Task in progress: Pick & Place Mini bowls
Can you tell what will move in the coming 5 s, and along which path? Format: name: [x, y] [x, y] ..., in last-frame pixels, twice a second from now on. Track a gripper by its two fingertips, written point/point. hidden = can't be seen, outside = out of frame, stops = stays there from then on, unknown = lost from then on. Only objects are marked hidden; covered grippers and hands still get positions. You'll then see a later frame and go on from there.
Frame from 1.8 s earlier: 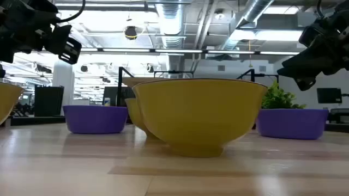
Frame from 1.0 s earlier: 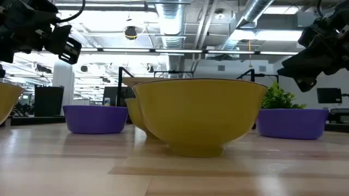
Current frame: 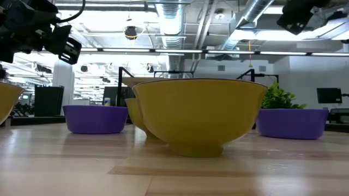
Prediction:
robot's left gripper: [68, 26]/[53, 16] [68, 27]/[53, 17] [68, 33]/[54, 23] [70, 35]/[56, 25] [71, 32]/[57, 22] stops
robot's right gripper: [285, 16]/[280, 26] [285, 28]/[281, 39] [303, 65]/[304, 70] [309, 78]/[316, 87] [300, 93]/[308, 102] [307, 121]/[312, 123] [308, 129]/[313, 129] [303, 123]/[309, 124] [305, 123]/[308, 124] [307, 122]/[309, 123] [295, 113]/[298, 114]

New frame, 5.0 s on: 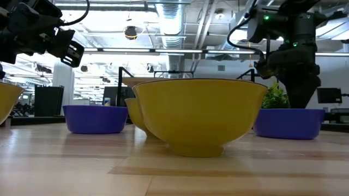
purple mini bowl: [288, 124] [288, 124] [288, 124] [288, 124] [288, 124] [288, 124] [288, 124] [288, 124] [282, 119] [262, 84] [244, 60]
robot's right gripper: [295, 113]/[298, 114] [293, 113]/[295, 114] [290, 112]/[292, 114] [287, 112]/[289, 113] [285, 112]/[288, 114] [285, 114]/[288, 116] [286, 121]/[290, 121] [287, 119]/[288, 120] [283, 114]/[283, 114] [264, 83]/[264, 83] [246, 51]/[246, 51]

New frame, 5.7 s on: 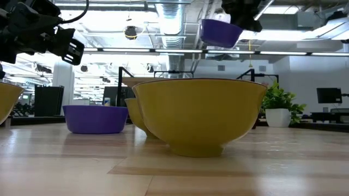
purple mini bowl: [221, 34] [221, 41] [211, 50] [213, 61] [216, 69] [218, 75] [217, 74] stops
robot's right gripper: [229, 39]/[229, 39] [230, 44]/[230, 44] [219, 54]/[219, 54] [222, 66]/[222, 66] [225, 66]/[225, 66] [226, 74]/[226, 74] [224, 73]/[224, 73] [223, 73]/[225, 74] [225, 69]/[227, 70] [225, 50]/[227, 52] [231, 16]/[233, 19]

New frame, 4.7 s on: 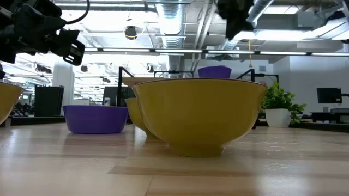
robot's left gripper: [76, 31]/[63, 22] [77, 28]/[64, 19] [77, 25]/[64, 16] [77, 23]/[64, 14] [77, 22]/[64, 13] [77, 21]/[64, 11] [77, 16]/[64, 7] outside outside outside outside
robot's right gripper: [227, 38]/[229, 39] [233, 6]/[235, 9] outside [243, 3]/[243, 7] [254, 13]/[255, 17] [268, 4]/[269, 7] [281, 8]/[281, 13] [287, 7]/[285, 13] [292, 12]/[289, 18] [293, 24]/[290, 30] [291, 33]/[288, 39]

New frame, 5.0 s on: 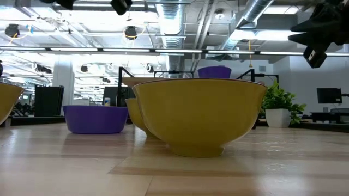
robot's left gripper: outside outside outside outside outside outside [106, 21]/[108, 6] [89, 51]/[92, 41] [76, 87]/[79, 81] [74, 90]/[77, 85] [75, 90]/[78, 84]

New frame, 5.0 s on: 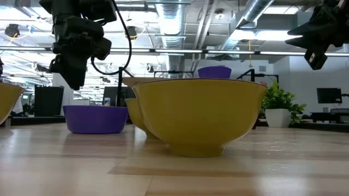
purple mini bowl: [95, 119] [95, 119] [95, 119] [95, 119] [95, 119] [95, 119] [95, 119] [95, 119] [95, 119] [95, 116] [97, 106]
robot's left gripper: [75, 90]/[78, 84] [58, 73]/[55, 62] [62, 71]/[50, 62] [66, 89]/[51, 84] [65, 96]/[51, 91] [71, 96]/[58, 92] [73, 104]/[60, 101] [73, 117]/[61, 116] [81, 115]/[71, 116] [78, 115]/[77, 115] [84, 84]/[83, 84]
robot's right gripper: [288, 37]/[286, 42] [288, 36]/[286, 42] [288, 36]/[286, 42] [288, 37]/[286, 43] [287, 47]/[286, 52] stops

